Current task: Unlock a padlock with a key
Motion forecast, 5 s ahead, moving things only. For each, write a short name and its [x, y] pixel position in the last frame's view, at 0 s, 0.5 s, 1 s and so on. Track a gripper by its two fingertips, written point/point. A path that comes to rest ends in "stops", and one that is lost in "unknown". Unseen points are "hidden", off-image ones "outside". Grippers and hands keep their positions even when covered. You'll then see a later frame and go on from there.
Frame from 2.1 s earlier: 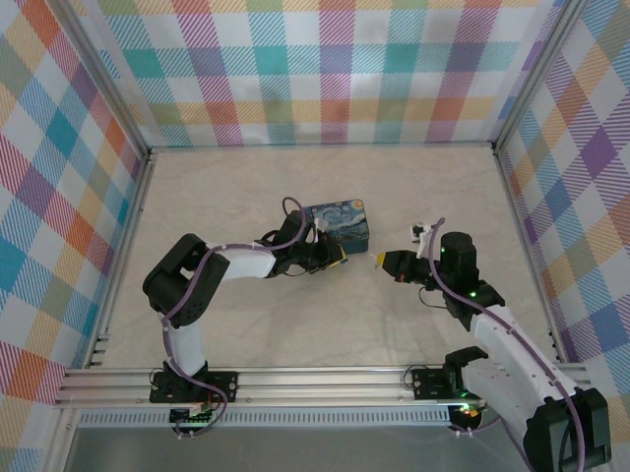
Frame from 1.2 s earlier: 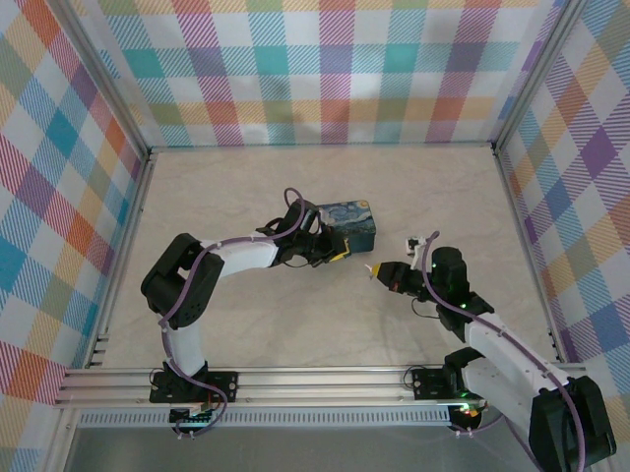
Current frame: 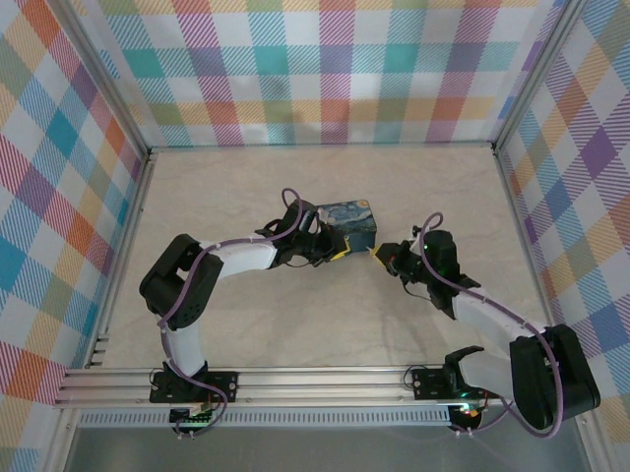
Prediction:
small silver key: [371, 250] [362, 264] [357, 259] [353, 256] stops
robot's right gripper: [375, 248]/[375, 249] [365, 261]/[365, 261] [360, 257]/[360, 258] stops

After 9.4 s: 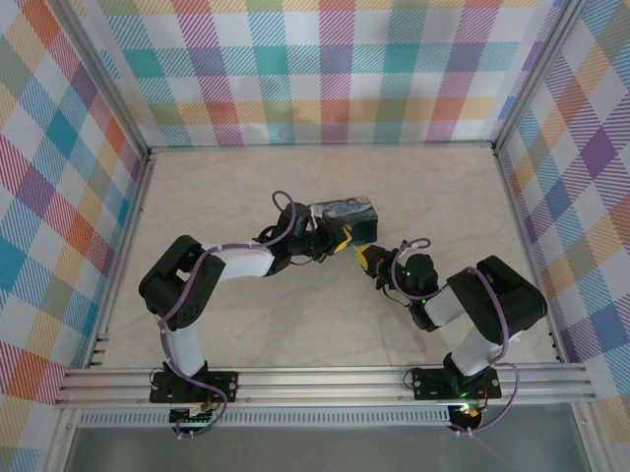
small brass padlock: [348, 234] [346, 232] [345, 230] [344, 229] [346, 239] [346, 242] [345, 243] stops
small silver key: [353, 246] [351, 243] [349, 240] [348, 238] [351, 249] [350, 254] [349, 256] [349, 256] stops
robot's right gripper: [361, 246]/[361, 247] [359, 246]/[359, 246] [356, 240]/[356, 240] [355, 238]/[355, 238] [360, 249]/[360, 259] [368, 253]/[375, 262] [369, 265]/[385, 270] [356, 261]/[373, 259] [349, 258]/[362, 254] [345, 255]/[358, 251] [349, 254]/[350, 254]

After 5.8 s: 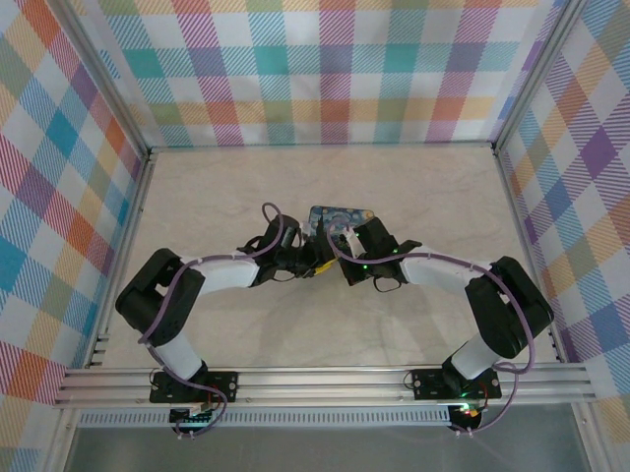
blue Starry Night tin box: [340, 234] [336, 240] [335, 240] [334, 239] [334, 238] [334, 237] [334, 237] [333, 237] [332, 236] [328, 237] [327, 239]
small brass padlock: [339, 250] [329, 257] [328, 257] [329, 258] [330, 258] [331, 259] [331, 259] [330, 258] [329, 258] [324, 259] [319, 260]
small silver key: [340, 263] [329, 267] [327, 269] [327, 270] [328, 271] [329, 272] [329, 272] [328, 272] [327, 271] [322, 272] [319, 272]
robot's left gripper: [329, 259]/[336, 254] [308, 248]/[317, 242] [318, 262]/[327, 257] [325, 269]/[331, 265] [331, 263]/[333, 261] [332, 262]/[334, 260] [332, 262]/[334, 260] [332, 261]/[335, 260] [330, 261]/[334, 258] [316, 267]/[325, 261] [296, 260]/[307, 252]
robot's right gripper: [345, 267]/[345, 266] [337, 273]/[337, 273] [334, 273]/[334, 273] [328, 275]/[329, 274] [325, 275]/[334, 269] [337, 277]/[347, 273] [331, 279]/[344, 274] [327, 271]/[337, 268] [329, 270]/[329, 270] [327, 275]/[328, 275] [325, 278]/[334, 273]

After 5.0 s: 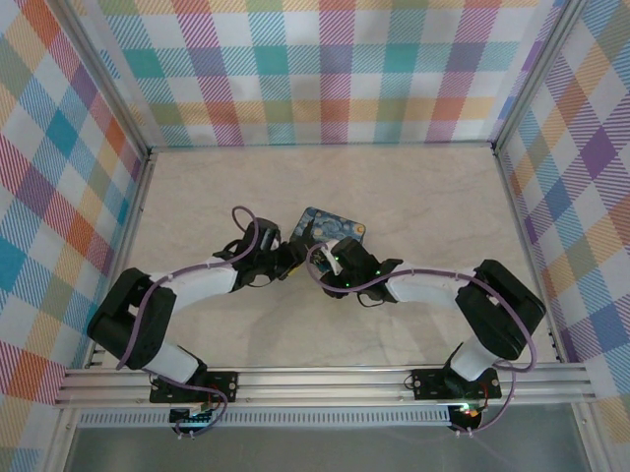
blue Starry Night tin box: [327, 239] [327, 237] [327, 235] [327, 234] [329, 231] [335, 224] [341, 225] stops
small brass padlock: [319, 260] [322, 260] [326, 260] [328, 259] [331, 255] [337, 247] [342, 246] stops
small silver key: [319, 272] [322, 272] [326, 272] [328, 271] [331, 267] [338, 260] [343, 260] stops
robot's left gripper: [296, 260]/[307, 253] [280, 254]/[292, 246] [294, 251]/[306, 244] [314, 265]/[329, 261] [325, 252]/[337, 249] [341, 247]/[343, 246] stops
robot's right gripper: [325, 278]/[334, 273] [333, 263]/[343, 258] [338, 260]/[349, 256] [339, 255]/[350, 252] [340, 254]/[352, 251] [340, 255]/[352, 251] [350, 258]/[361, 255] [350, 272]/[362, 269] [343, 265]/[353, 262] [347, 263]/[347, 263] [345, 263]/[346, 263]

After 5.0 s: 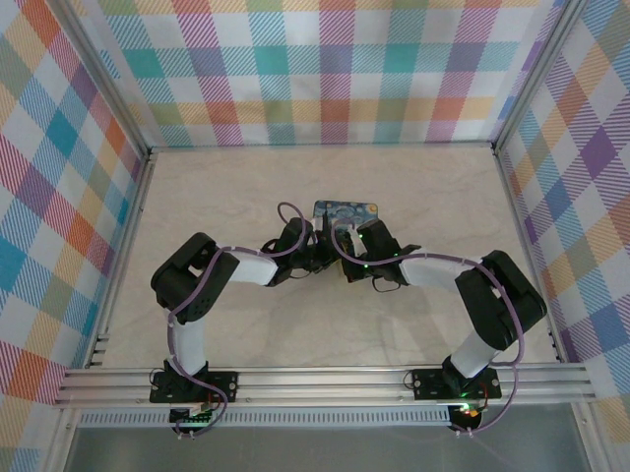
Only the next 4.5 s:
robot's left gripper: [342, 251]/[346, 249] [314, 259]/[323, 253] [313, 256]/[322, 250] [331, 258]/[341, 253] [340, 255]/[342, 254] [342, 252]/[344, 251] stops

